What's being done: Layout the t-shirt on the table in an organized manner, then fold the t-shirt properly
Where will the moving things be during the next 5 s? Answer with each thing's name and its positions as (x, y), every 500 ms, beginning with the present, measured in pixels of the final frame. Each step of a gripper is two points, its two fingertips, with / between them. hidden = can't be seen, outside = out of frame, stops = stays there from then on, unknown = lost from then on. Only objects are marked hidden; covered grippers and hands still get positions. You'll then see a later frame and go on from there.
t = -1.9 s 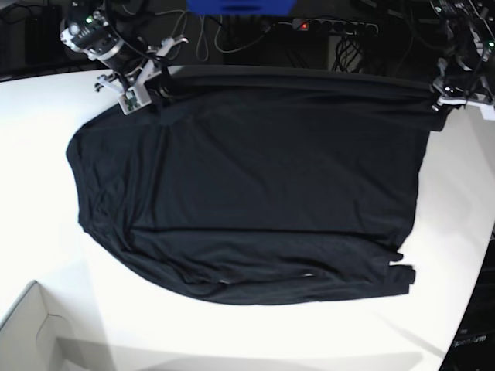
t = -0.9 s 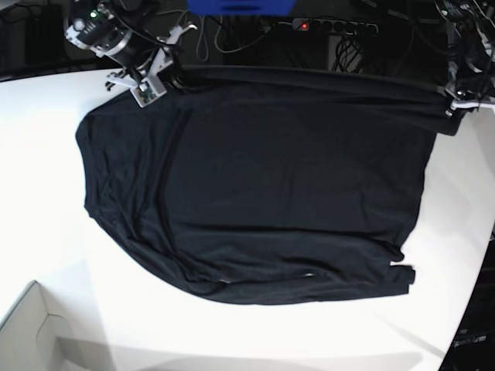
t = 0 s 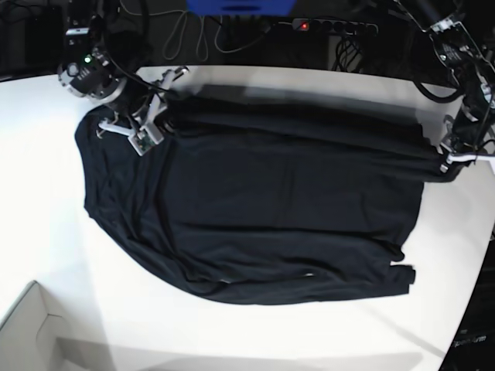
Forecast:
black long-sleeved t-shirt: (256, 197) (255, 196) (256, 191) (258, 184) stops
robot's left gripper: (448, 176)/(447, 178) (446, 186)/(445, 187) (447, 154)/(445, 155) (447, 139)/(446, 140) (447, 137)/(445, 138) (447, 137)/(446, 138) (447, 138)/(446, 140) (447, 139)/(446, 140) (447, 139)/(446, 140) (447, 138)/(446, 139) (456, 127)/(455, 128)
robot's right gripper: (176, 126)/(174, 128) (171, 125)/(169, 127) (189, 79)/(186, 81) (197, 67)/(189, 73) (210, 58)/(192, 72) (217, 65)/(201, 77) (224, 61)/(209, 73) (218, 68)/(202, 79) (217, 64)/(204, 73) (206, 72)/(204, 73) (201, 67)/(200, 68)

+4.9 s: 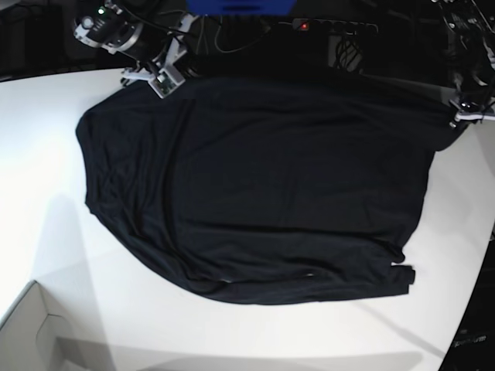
black long-sleeved t-shirt: (259, 184) (259, 181) (260, 181) (261, 182) (260, 183) (258, 186) (255, 190) stops
robot's left gripper: (457, 128)/(456, 130) (456, 123)/(455, 124) (455, 122)/(454, 124) (456, 131)/(455, 133) (446, 130)/(445, 131) (446, 152)/(444, 153) (433, 178)/(432, 179) (437, 184)/(436, 185) (444, 195)/(443, 196) (443, 195)/(442, 196) (438, 173)/(437, 174)
robot's right gripper: (202, 69)/(201, 70) (193, 56)/(192, 57) (211, 38)/(210, 39) (189, 68)/(188, 70) (187, 81)/(186, 82) (179, 110)/(178, 111) (174, 131)/(173, 132) (178, 146)/(177, 146) (184, 155)/(183, 156) (188, 141)/(187, 142) (179, 134)/(178, 134)

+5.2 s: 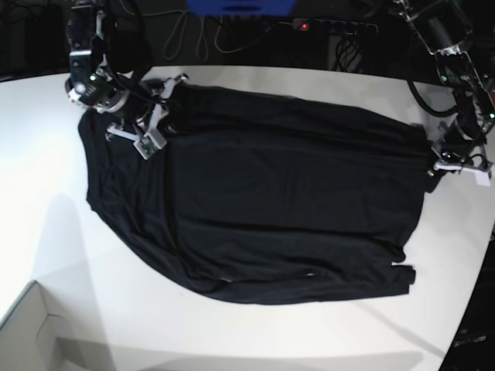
black long-sleeved t-shirt: (254, 192) (254, 192) (253, 191) (253, 191) (253, 191) (255, 190) (260, 189) (262, 187) (262, 187) (263, 183) (266, 177)
robot's left gripper: (436, 173)/(435, 174) (437, 171)/(434, 174) (439, 157)/(429, 167) (435, 152)/(416, 168) (428, 154)/(411, 170) (419, 159)/(417, 160) (441, 150)/(440, 151) (444, 150)/(443, 151) (444, 150)/(443, 151) (448, 146)/(446, 147) (454, 139)/(453, 141)
robot's right gripper: (180, 127)/(179, 128) (172, 131)/(157, 141) (141, 98)/(119, 108) (132, 96)/(107, 104) (136, 90)/(112, 99) (153, 87)/(130, 95) (152, 89)/(129, 97) (149, 88)/(125, 96) (153, 92)/(129, 100) (132, 84)/(130, 85) (135, 83)/(132, 84)

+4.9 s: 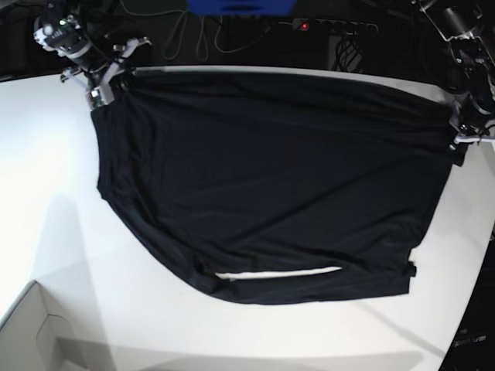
robot's left gripper: (453, 140)/(452, 141) (453, 140)/(452, 141) (441, 140)/(440, 141) (475, 139)/(452, 153) (439, 243)/(411, 254) (417, 257)/(386, 265) (415, 244)/(384, 250) (425, 232)/(395, 238) (432, 216)/(402, 222) (444, 213)/(414, 221) (435, 227)/(407, 240)
robot's right gripper: (133, 83)/(131, 84) (134, 85)/(132, 86) (129, 86)/(111, 92) (122, 101)/(103, 108) (121, 121)/(101, 128) (115, 113)/(96, 119) (116, 110)/(97, 116) stops

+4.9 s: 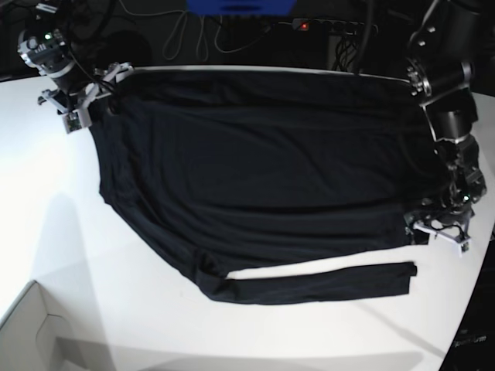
black long-sleeved t-shirt: (271, 172) (271, 172) (271, 172) (271, 172) (271, 173) (271, 173) (270, 174) (275, 166) (278, 151) (272, 146) (271, 140)
robot's left gripper: (439, 228)/(411, 240) (426, 232)/(396, 241) (412, 238)/(410, 239) (411, 240)/(410, 240) (411, 238)/(410, 239) (411, 238)/(410, 239) (416, 261)/(414, 261) (435, 251)/(433, 251) (443, 210)/(442, 210) (445, 179)/(443, 180) (461, 165)/(460, 166)
robot's right gripper: (118, 110)/(99, 116) (117, 113)/(98, 119) (130, 199)/(111, 206) (192, 252)/(176, 257) (173, 261)/(150, 263) (165, 255)/(164, 255) (145, 266)/(144, 266) (131, 229)/(129, 229) (133, 178)/(132, 179) (144, 137)/(143, 137) (145, 127)/(144, 127)

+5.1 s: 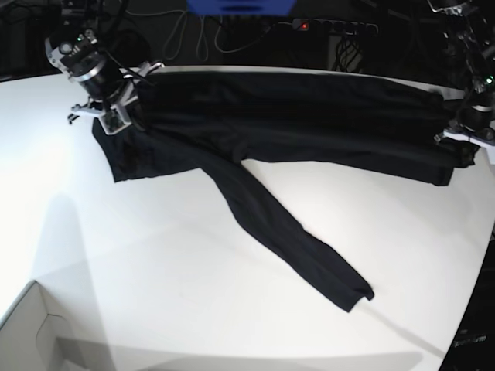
black long-sleeved t-shirt: (271, 139) (270, 138) (271, 138) (271, 138) (271, 138) (271, 138) (271, 138) (273, 134) (275, 130) (276, 127) (277, 124)
robot's left gripper: (463, 161)/(461, 162) (451, 143)/(450, 144) (442, 131)/(440, 132) (445, 130)/(427, 137) (462, 169)/(429, 179) (335, 227)/(302, 233) (307, 238)/(277, 244) (316, 240)/(315, 240) (395, 221)/(395, 221) (437, 158)/(437, 158) (432, 139)/(431, 139)
robot's right gripper: (142, 127)/(141, 127) (134, 116)/(133, 117) (138, 108)/(132, 111) (132, 133)/(115, 141) (150, 140)/(134, 149) (132, 135)/(115, 143) (124, 130)/(108, 137) (126, 132)/(109, 139) (126, 130)/(110, 137) (146, 130)/(129, 138) (149, 126)/(132, 135)

